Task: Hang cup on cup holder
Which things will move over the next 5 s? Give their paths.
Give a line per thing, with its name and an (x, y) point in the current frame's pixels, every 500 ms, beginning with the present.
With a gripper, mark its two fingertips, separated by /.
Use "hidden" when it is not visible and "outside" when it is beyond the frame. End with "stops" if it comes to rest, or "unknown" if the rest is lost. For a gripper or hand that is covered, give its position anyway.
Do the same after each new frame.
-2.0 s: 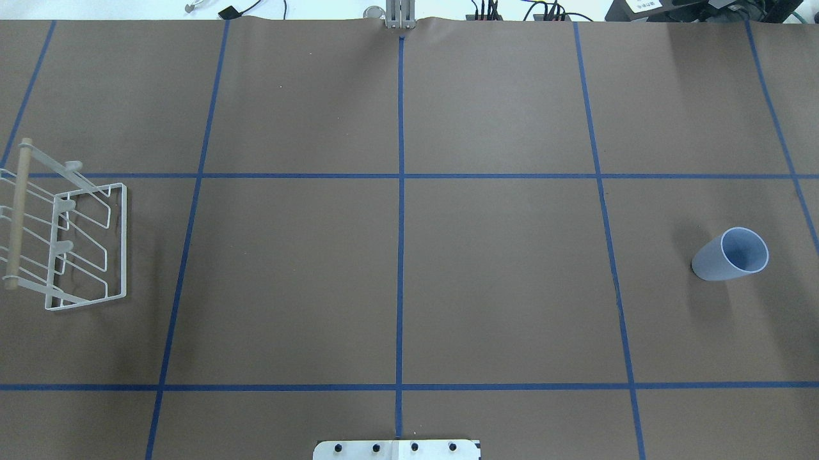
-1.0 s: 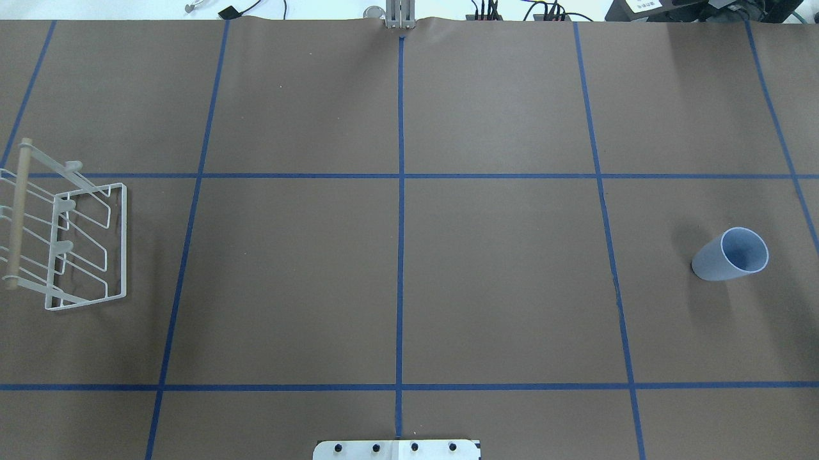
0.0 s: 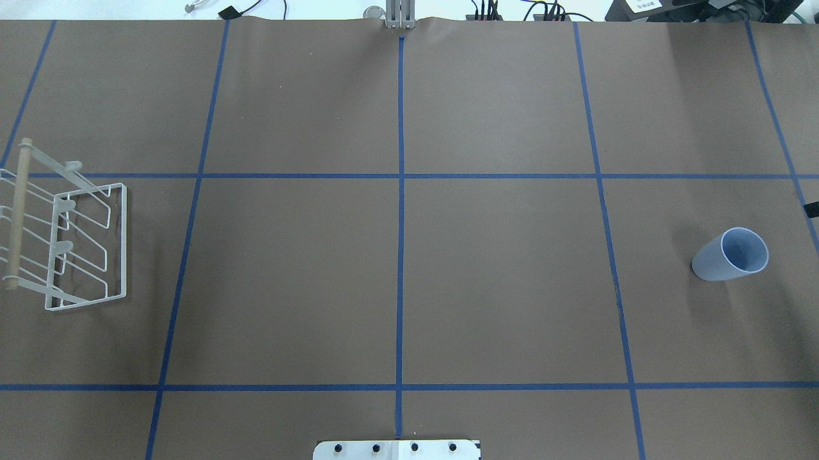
light blue cup: (729, 254) (729, 254) (729, 254) (729, 250) (725, 217) (705, 173) (660, 114) (614, 63) (557, 87) (477, 141) (429, 185)
robot's left gripper: outside outside outside outside outside outside outside outside (64, 85)/(83, 89) (152, 99)/(171, 89) (241, 138)/(252, 112)
robot's right gripper: (808, 211)/outside (772, 228)/(810, 215) (752, 244)/(783, 231) (742, 254)/(757, 247) (748, 231)/(749, 230) (728, 162)/(730, 162) (674, 92)/(676, 92) (644, 66)/(646, 66) (585, 94)/(585, 95) (503, 150)/(503, 150) (457, 191)/(457, 191)

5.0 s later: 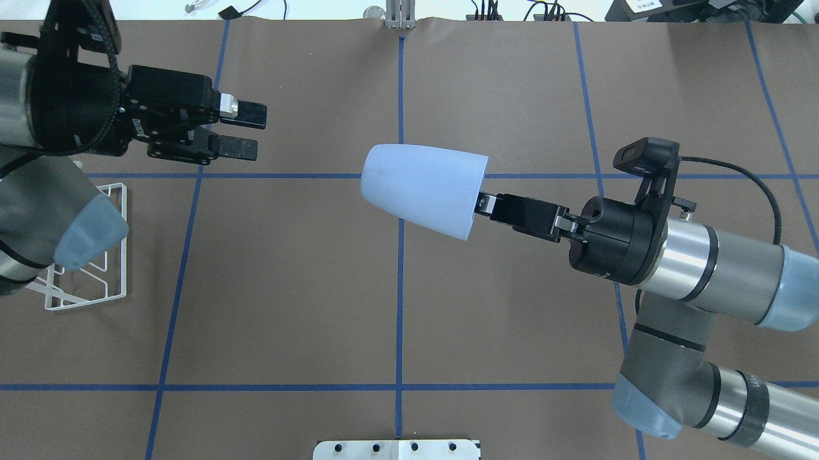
light blue cup: (426, 188) (401, 220) (380, 245) (378, 245) (374, 244) (367, 237) (362, 233) (358, 232) (353, 237) (345, 226) (318, 187)
robot's left gripper: (248, 142)/(257, 114) (290, 178)/(288, 137) (301, 207)/(298, 165) (302, 211)/(299, 168) (307, 212)/(304, 168) (319, 228)/(317, 185) (323, 241)/(321, 200) (333, 243)/(331, 206) (334, 246)/(330, 216) (329, 245)/(323, 216) (308, 208)/(300, 178)
robot's right gripper: (456, 194)/(456, 195) (429, 233)/(429, 232) (411, 249)/(411, 249) (409, 250)/(409, 250) (402, 248)/(402, 248) (392, 240)/(393, 240) (393, 237)/(393, 237) (389, 237)/(389, 236) (390, 235)/(391, 234) (433, 221)/(435, 219) (516, 158)/(521, 168)

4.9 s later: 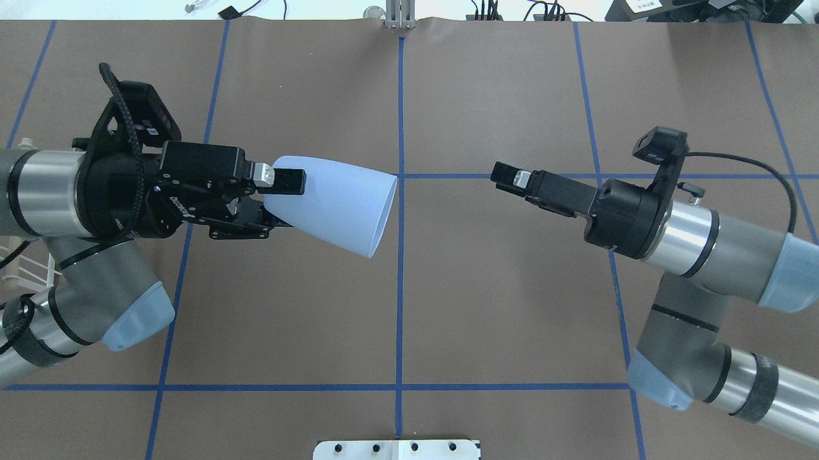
light blue cup: (333, 203) (265, 136) (182, 105) (98, 74) (70, 80) (54, 94) (38, 114) (27, 135) (28, 139) (42, 136) (57, 138)
robot's left gripper: (317, 220)/(309, 190) (261, 154)/(256, 125) (160, 83)/(168, 59) (72, 60)/(87, 51) (28, 79)/(48, 82) (19, 89)/(44, 96) (12, 95)/(44, 105) outside/(22, 142) outside/(34, 138) (6, 120)/(45, 133) (32, 123)/(69, 134)
robot's right gripper: (494, 170)/(498, 178) (585, 120)/(602, 137) (703, 104)/(734, 115) (787, 142)/outside outside outside outside outside outside outside outside

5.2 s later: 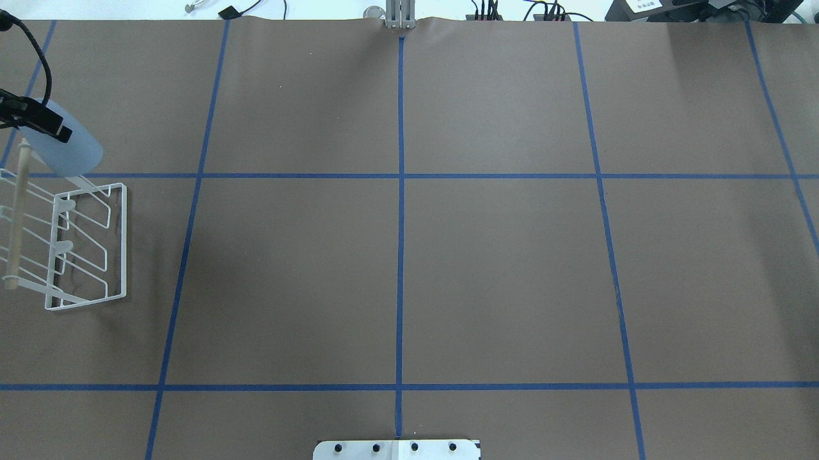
light blue cup: (63, 138) (60, 156) (70, 168) (80, 172) (91, 176) stops
robot's left gripper: (34, 125)/(70, 136) (33, 143)/(69, 153) (43, 157)/(79, 169) (55, 161)/(88, 173) (60, 160)/(96, 175) (49, 144)/(93, 161) outside/(5, 130) outside outside outside outside

